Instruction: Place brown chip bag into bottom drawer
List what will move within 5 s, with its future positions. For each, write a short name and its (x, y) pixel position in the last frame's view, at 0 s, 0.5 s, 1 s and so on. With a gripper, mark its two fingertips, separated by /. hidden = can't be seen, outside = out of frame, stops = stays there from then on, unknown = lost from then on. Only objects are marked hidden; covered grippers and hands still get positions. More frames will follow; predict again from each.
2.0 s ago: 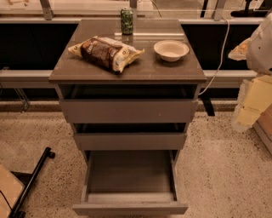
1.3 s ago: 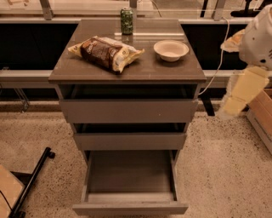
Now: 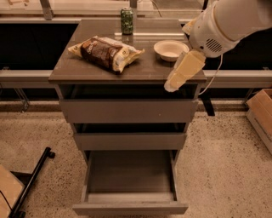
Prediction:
robot gripper: (169, 89)/(184, 29) (145, 94)/(167, 46) (133, 94)/(155, 52) (132, 95)/(155, 55) (121, 90)/(146, 52) (107, 75)/(132, 42) (98, 69)/(122, 39) (100, 65)/(120, 41) (102, 62)/(119, 43) (105, 57)/(118, 42) (108, 53)/(118, 41)

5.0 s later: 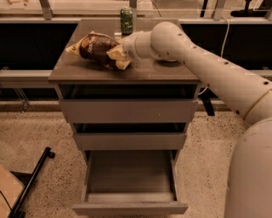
brown chip bag: (101, 51) (107, 54) (118, 63) (131, 79) (139, 107) (141, 129) (137, 135) (137, 141) (136, 151) (135, 155) (132, 161)
robot gripper: (108, 53)/(118, 41) (113, 53)/(122, 40) (125, 59)/(132, 44) (139, 73)/(143, 56) (147, 101)/(150, 85) (150, 122)/(152, 108) (146, 127)/(149, 114) (146, 136)/(150, 124) (145, 147)/(149, 137) (143, 152)/(147, 141) (140, 158)/(144, 148)

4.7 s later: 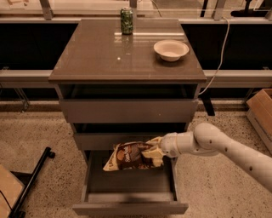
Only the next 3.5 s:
brown chip bag: (134, 156) (130, 163) (128, 167) (126, 169) (122, 172) (120, 175) (120, 180) (119, 182)
robot gripper: (142, 153)/(146, 143) (138, 161)/(142, 151) (136, 164)/(140, 155) (133, 166)/(138, 158) (130, 170)/(135, 161) (128, 173)/(133, 165) (127, 178)/(132, 170) (126, 181)/(131, 173)

